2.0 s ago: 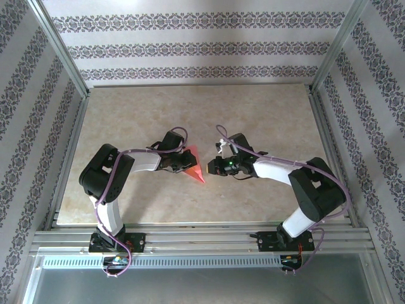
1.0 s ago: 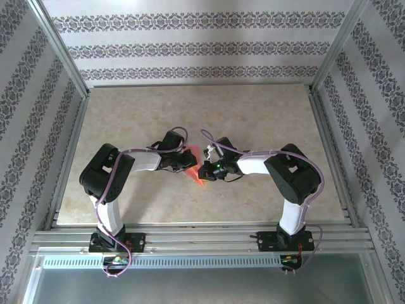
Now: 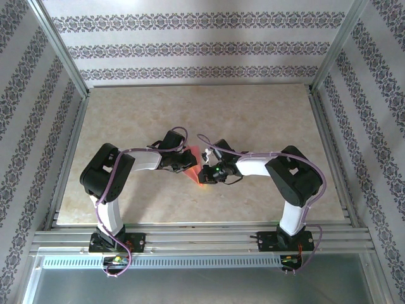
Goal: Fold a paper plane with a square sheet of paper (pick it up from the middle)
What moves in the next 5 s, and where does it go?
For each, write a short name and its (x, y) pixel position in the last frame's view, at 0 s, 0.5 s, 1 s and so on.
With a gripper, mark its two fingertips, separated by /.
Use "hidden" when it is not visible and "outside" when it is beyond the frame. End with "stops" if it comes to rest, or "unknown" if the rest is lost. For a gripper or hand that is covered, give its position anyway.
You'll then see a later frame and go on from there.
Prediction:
robot's left gripper: (194, 165)/(196, 165) (194, 165)/(196, 165) (194, 165)/(196, 165) (194, 165)/(196, 165) (195, 167)/(197, 166) (193, 166)/(196, 165) (188, 160)/(190, 160) (182, 155)/(184, 154) (168, 143)/(170, 142) (188, 156)/(190, 155) (189, 160)/(189, 159)
robot's right gripper: (199, 182)/(199, 182) (203, 188)/(204, 189) (198, 176)/(199, 176) (199, 179)/(199, 179) (205, 181)/(205, 181) stops

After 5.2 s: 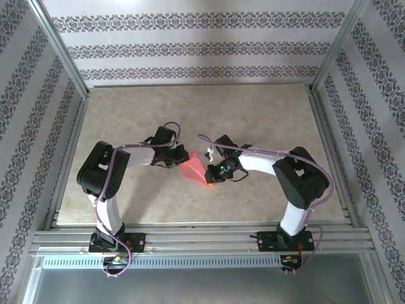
pink folded paper: (193, 167) (193, 167) (194, 167) (194, 167) (194, 167) (194, 166) (193, 166) (192, 165) (173, 158) (157, 150) (168, 146)
robot's left gripper: (188, 160)/(189, 159) (188, 160)/(188, 160) (188, 160)/(188, 160) (188, 160)/(188, 160) (187, 158)/(191, 156) (180, 164)/(186, 159) (189, 160)/(193, 157) (194, 157)/(195, 157) (180, 146)/(180, 146) (155, 141)/(156, 142) (173, 147)/(174, 148)
robot's right gripper: (207, 182)/(207, 182) (194, 169)/(194, 169) (195, 174)/(195, 174) (201, 180)/(201, 180) (206, 168)/(208, 168) (207, 163)/(214, 164) (207, 161)/(214, 162) (213, 151)/(224, 154) (230, 139)/(246, 144) (233, 139)/(252, 145) (235, 141)/(254, 147)

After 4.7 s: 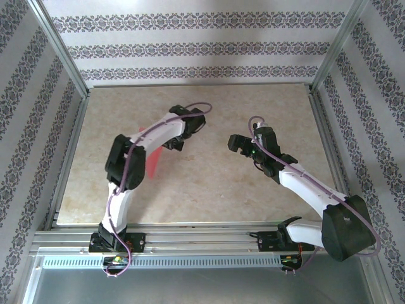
pink folded paper: (154, 148) (175, 146) (186, 149) (187, 154) (186, 153) (186, 153) (186, 151) (186, 144) (190, 148) (193, 151) (194, 151)
robot's left gripper: (161, 145)/(162, 145) (180, 148)/(181, 148) (188, 153)/(190, 155) (201, 156)/(207, 159) (193, 151)/(206, 151) (157, 157)/(170, 153) (175, 156)/(180, 156) (180, 142)/(181, 142) (194, 155)/(196, 157) (188, 151)/(201, 156) (175, 162)/(186, 164)
robot's right gripper: (233, 139)/(252, 145) (246, 143)/(264, 150) (261, 142)/(280, 153) (260, 144)/(278, 155) (253, 145)/(270, 155) (221, 146)/(240, 151) (220, 148)/(238, 153) (231, 142)/(250, 151) (247, 144)/(265, 156) (247, 146)/(264, 157) (232, 148)/(249, 157)

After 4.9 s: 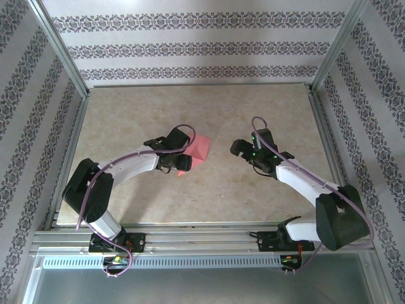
pink folded paper: (194, 151) (193, 151) (192, 151) (191, 151) (191, 151) (191, 151) (189, 152) (201, 148) (218, 152) (218, 154) (216, 156)
robot's left gripper: (175, 163)/(187, 165) (176, 161)/(183, 161) (178, 163)/(182, 163) (178, 163)/(181, 163) (178, 163)/(181, 163) (178, 163)/(181, 163) (178, 163)/(181, 163) (176, 151)/(186, 151) (191, 156)/(206, 163) (206, 160)/(215, 174) (211, 159)/(216, 171)
robot's right gripper: (235, 148)/(252, 158) (219, 150)/(235, 158) (204, 154)/(215, 161) (199, 155)/(205, 159) (195, 156)/(200, 160) (193, 154)/(195, 156) (193, 154)/(194, 154) (206, 153)/(206, 153) (224, 158)/(224, 158) (223, 159)/(223, 159) (220, 160)/(220, 160)

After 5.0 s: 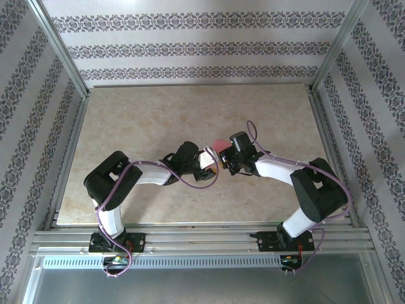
robot's left gripper: (211, 159)/(216, 171) (209, 162)/(213, 172) (208, 165)/(211, 173) (209, 163)/(213, 172) (210, 161)/(214, 171) (205, 161)/(211, 171) (203, 162)/(208, 170) (204, 164)/(207, 169) (203, 169)/(204, 171) (204, 169)/(206, 172) (205, 165)/(208, 171)

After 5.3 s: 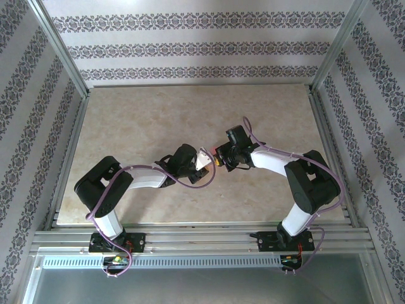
pink folded paper: (211, 161) (213, 161) (214, 161) (213, 161) (216, 161) stops
robot's left gripper: (204, 165)/(207, 170) (204, 168)/(205, 169) (205, 169)/(206, 169) (206, 168)/(206, 168) (207, 170)/(208, 171) (211, 168)/(212, 169) (215, 171)/(215, 172) stops
robot's right gripper: (215, 160)/(215, 160) (215, 154)/(220, 164) (237, 144)/(244, 156) (239, 147)/(248, 159) (235, 149)/(244, 160) (235, 149)/(244, 159) (239, 153)/(249, 162) (233, 158)/(243, 165) (223, 165)/(236, 171) stops

